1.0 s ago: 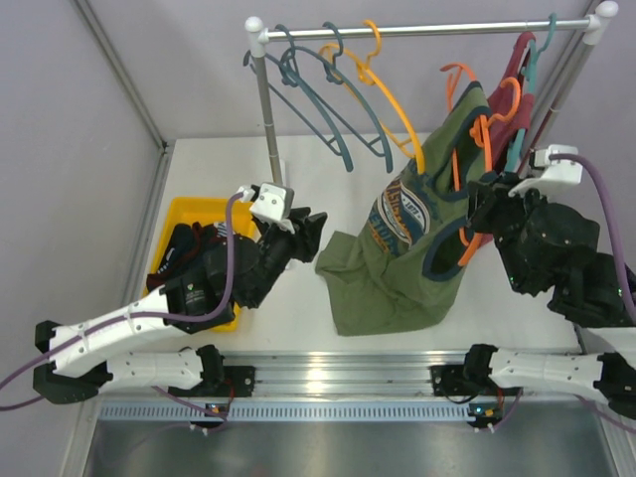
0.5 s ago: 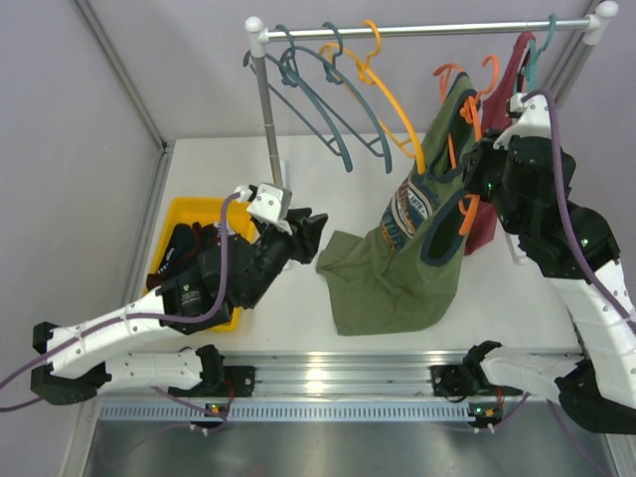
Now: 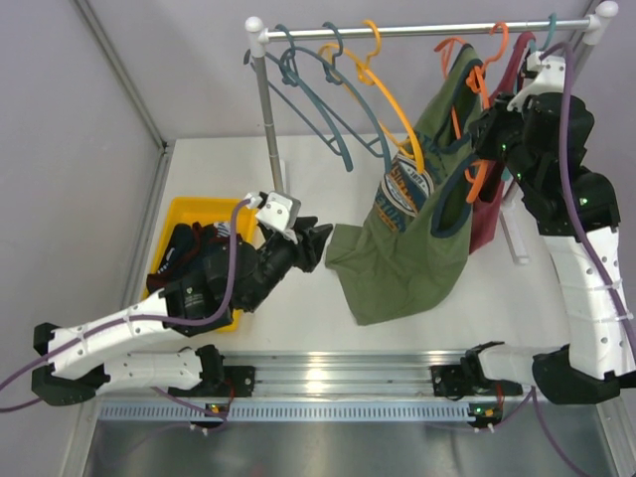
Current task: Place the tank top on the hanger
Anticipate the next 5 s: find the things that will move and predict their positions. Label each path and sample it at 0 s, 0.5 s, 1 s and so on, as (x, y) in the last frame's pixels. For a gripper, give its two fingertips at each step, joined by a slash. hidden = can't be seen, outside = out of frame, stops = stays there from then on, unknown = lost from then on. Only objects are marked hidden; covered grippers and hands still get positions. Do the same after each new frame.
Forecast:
green tank top: (417, 209) (434, 191) (436, 191) (436, 192) (437, 192) (442, 191) stops
orange hanger: (474, 109) (493, 90) (494, 94) (493, 97) (493, 98) (497, 98) stops
robot's left gripper: (318, 218)/(331, 225) (320, 221)/(333, 228) (320, 223)/(334, 231) (321, 226)/(335, 234) stops
robot's right gripper: (473, 124)/(478, 124) (492, 102)/(496, 102) (492, 110)/(496, 110) (490, 114)/(494, 115) (488, 114)/(496, 115) (491, 113)/(512, 118) (490, 117)/(513, 122) (491, 121)/(515, 126) (492, 122)/(517, 127) (498, 121)/(523, 126) (505, 137)/(532, 142)

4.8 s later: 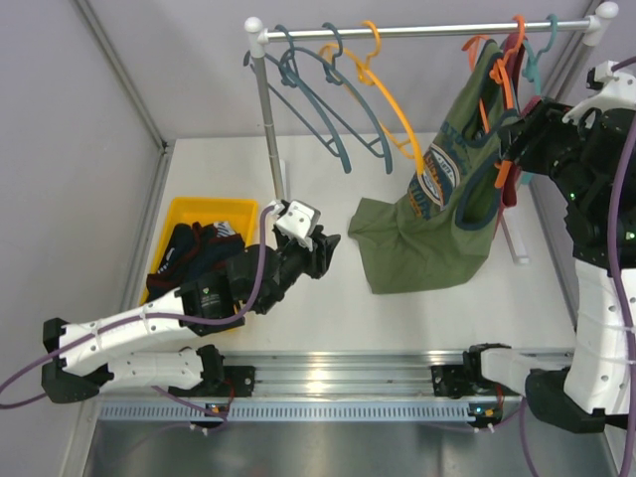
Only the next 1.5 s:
robot's left gripper: (323, 227)/(339, 236) (321, 229)/(336, 237) (306, 238)/(322, 243) (298, 261)/(313, 265)
robot's right gripper: (502, 129)/(528, 134) (482, 170)/(504, 172) (382, 260)/(401, 255) (363, 290)/(389, 281)

